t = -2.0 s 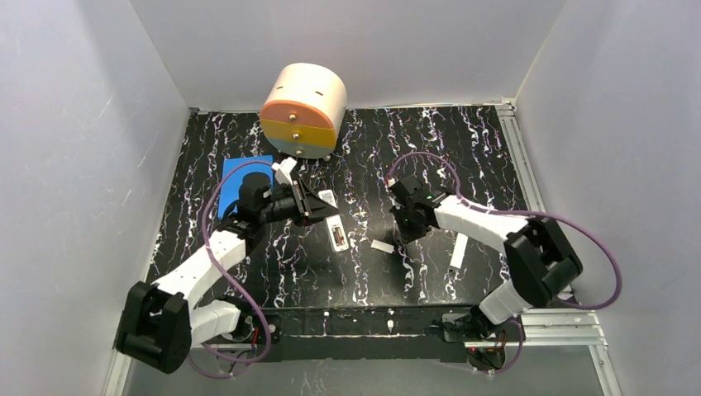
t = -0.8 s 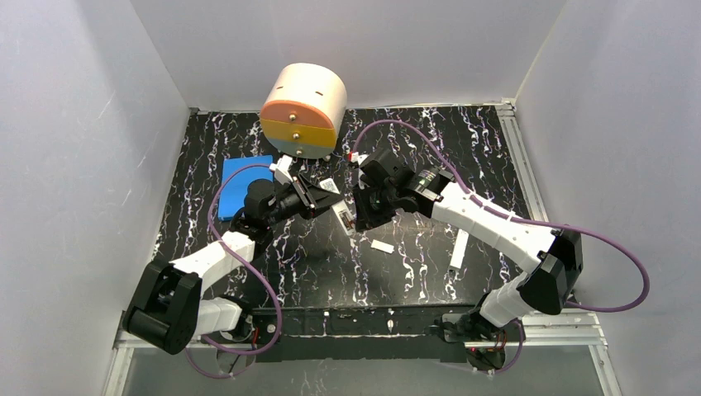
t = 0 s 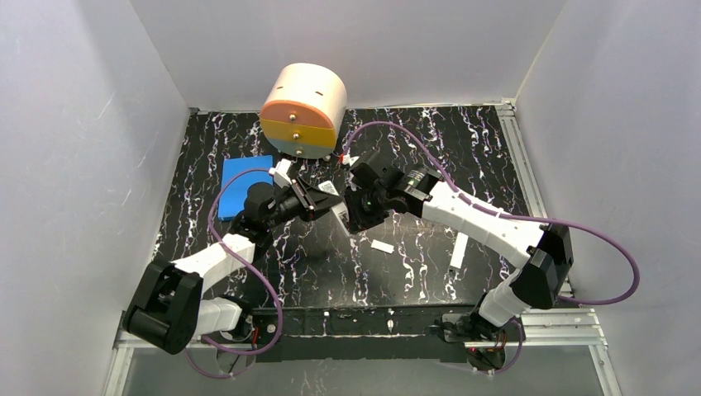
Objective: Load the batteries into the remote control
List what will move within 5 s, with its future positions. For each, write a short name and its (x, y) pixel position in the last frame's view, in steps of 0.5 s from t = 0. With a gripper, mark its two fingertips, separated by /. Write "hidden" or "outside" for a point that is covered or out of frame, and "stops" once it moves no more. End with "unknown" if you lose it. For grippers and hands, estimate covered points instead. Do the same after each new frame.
white remote control: (337, 209) (338, 207) (338, 200) (338, 180) stops
small dark battery: hidden hidden (349, 210) (349, 187) stops
robot's left gripper: (340, 201)/(342, 199) (340, 201)/(341, 198) (341, 194)/(341, 190) (339, 172)/(337, 167) (338, 167)/(336, 162) (338, 166)/(335, 161) (338, 166)/(336, 161) (338, 166)/(336, 161) stops
robot's right gripper: (351, 230)/(355, 228) (346, 229)/(357, 225) (347, 205)/(367, 201) (357, 194)/(372, 196) (356, 178)/(364, 185) (355, 179)/(361, 187) (353, 177)/(359, 187) (353, 176)/(358, 187) (350, 177)/(355, 187) (353, 179)/(355, 188) (353, 183)/(354, 187)

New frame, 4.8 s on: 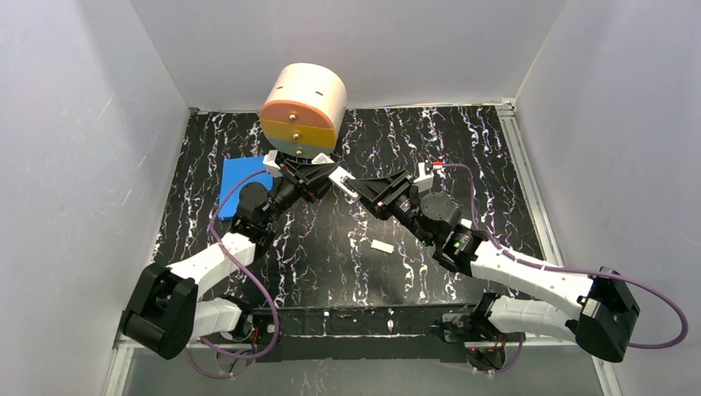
white remote control: (337, 177) (338, 174) (344, 184) (345, 191) (344, 194) (333, 211) (330, 219) (331, 231) (333, 234) (336, 234) (339, 235)
small dark battery: (348, 185) (350, 183) (355, 196) hidden hidden (342, 225) (339, 234) (338, 244) (339, 247) (343, 247) (347, 247)
robot's left gripper: (340, 169)/(338, 164) (342, 166)/(341, 162) (347, 176)/(346, 172) (350, 182)/(350, 179) (351, 186)/(351, 183) (332, 205)/(334, 203) (330, 213)/(332, 212) (330, 227)/(333, 225) (332, 226)/(335, 224) (331, 224)/(334, 222) (336, 226)/(340, 224)
robot's right gripper: (351, 180)/(353, 186) (350, 181)/(357, 189) (361, 180)/(370, 190) (352, 200)/(363, 201) (348, 207)/(361, 207) (370, 206)/(389, 203) (373, 237)/(391, 226) (379, 255)/(394, 240) (373, 255)/(382, 241) (375, 247)/(379, 241) (381, 239)/(388, 237)

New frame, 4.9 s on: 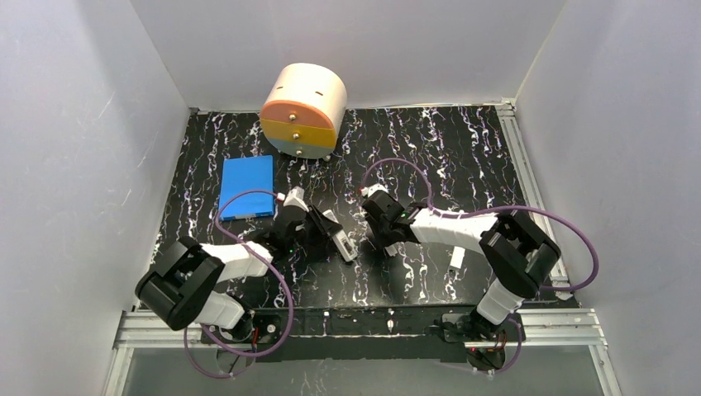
small white battery cover: (389, 246) (390, 243) (388, 242) (386, 236) (386, 234) (386, 234) (387, 235) (387, 235) hidden hidden (389, 226)
robot's left gripper: (336, 227)/(340, 225) (325, 234)/(333, 226) (314, 244)/(325, 227) (336, 231)/(358, 223) (338, 232)/(361, 226) (340, 227)/(361, 222) (339, 227)/(361, 223) (351, 240)/(370, 237) (373, 232)/(391, 230) (384, 230)/(390, 228) (388, 228)/(389, 228)
robot's right gripper: (381, 240)/(388, 236) (383, 235)/(391, 234) (382, 234)/(390, 233) (385, 222)/(392, 223) (380, 229)/(398, 228) (381, 237)/(398, 233) (383, 233)/(390, 232) (387, 222)/(393, 223) (387, 213)/(393, 216) (383, 215)/(389, 218) (382, 219)/(390, 224)

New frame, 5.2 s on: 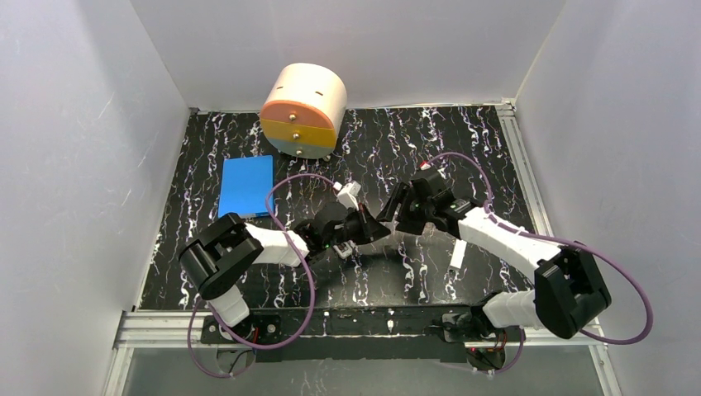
small white battery cover: (389, 226) (384, 231) (372, 241) (368, 248) (367, 248) (367, 248) (365, 249) (358, 257) (346, 262) (354, 249) (367, 228)
small dark battery: (342, 246) (342, 246) (342, 246) hidden hidden hidden hidden (342, 246) (342, 246) (345, 237) (347, 231)
robot's left gripper: (390, 231)/(391, 231) (379, 230)/(380, 229) (367, 248)/(367, 248) (361, 254)/(362, 254) (362, 253)/(362, 254) (362, 254)/(362, 254) (356, 251)/(361, 258) (302, 234)/(329, 238) (294, 219)/(324, 214) (305, 204)/(334, 202) (289, 224)/(318, 218)
robot's right gripper: (378, 218)/(396, 226) (384, 213)/(403, 212) (377, 231)/(387, 222) (374, 244)/(376, 239) (365, 249)/(365, 246) (365, 249)/(366, 246) (365, 245)/(365, 245) (360, 262)/(360, 262) (344, 260)/(344, 260) (360, 245)/(360, 245) (375, 229)/(375, 229)

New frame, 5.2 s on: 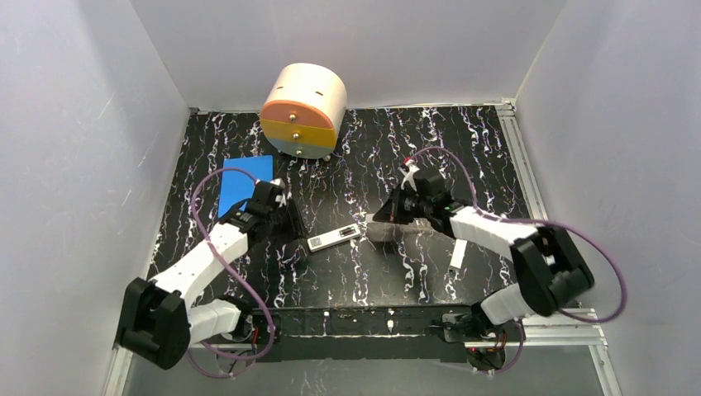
small white battery cover: (372, 218) (366, 224) (366, 229) (352, 232) (345, 234) stops
robot's left gripper: (294, 239)/(308, 235) (309, 258)/(320, 253) (301, 252)/(313, 248) (296, 250)/(313, 245) (298, 250)/(314, 245) (297, 249)/(314, 244) (297, 248)/(314, 244) (297, 248)/(313, 244) (293, 248)/(313, 243) (296, 239)/(318, 233) (295, 240)/(318, 235)
robot's right gripper: (374, 218)/(374, 218) (361, 221)/(361, 221) (368, 227)/(368, 227) (354, 232)/(354, 232) (345, 230)/(345, 230) (347, 234)/(347, 234) stops

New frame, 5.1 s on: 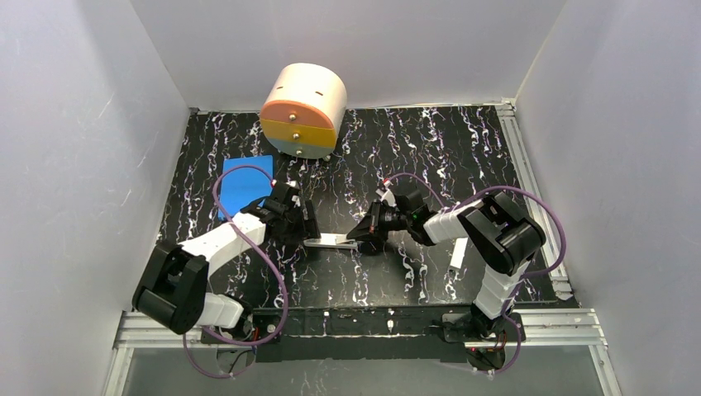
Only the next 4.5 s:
robot's right gripper: (348, 236)/(348, 236) (349, 236)/(349, 236) (348, 237)/(351, 239) (352, 234)/(359, 238) (358, 238)/(363, 240) (353, 239)/(358, 240) stops

